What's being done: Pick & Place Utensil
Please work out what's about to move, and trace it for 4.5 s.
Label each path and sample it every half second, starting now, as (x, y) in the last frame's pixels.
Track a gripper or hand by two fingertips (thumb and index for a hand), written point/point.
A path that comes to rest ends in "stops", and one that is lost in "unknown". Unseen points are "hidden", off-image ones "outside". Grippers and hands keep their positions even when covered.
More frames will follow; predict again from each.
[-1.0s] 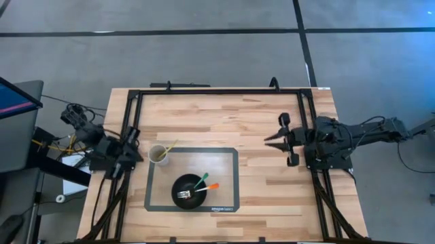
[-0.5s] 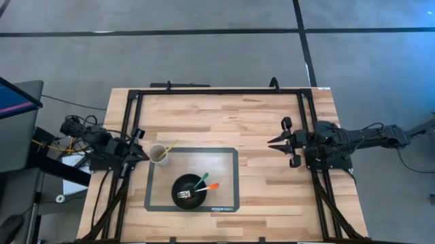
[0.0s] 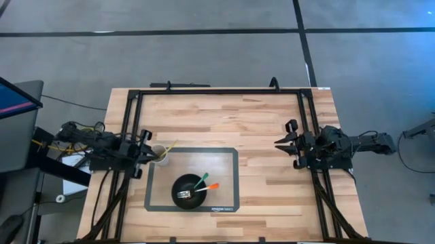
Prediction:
human hand: outside outside outside outside outside outside outside (0, 237)/(6, 221) (0, 227)/(11, 217) (0, 226)/(12, 217)
robot's left gripper: (159, 158)/(159, 158) (165, 144)/(165, 144) stops

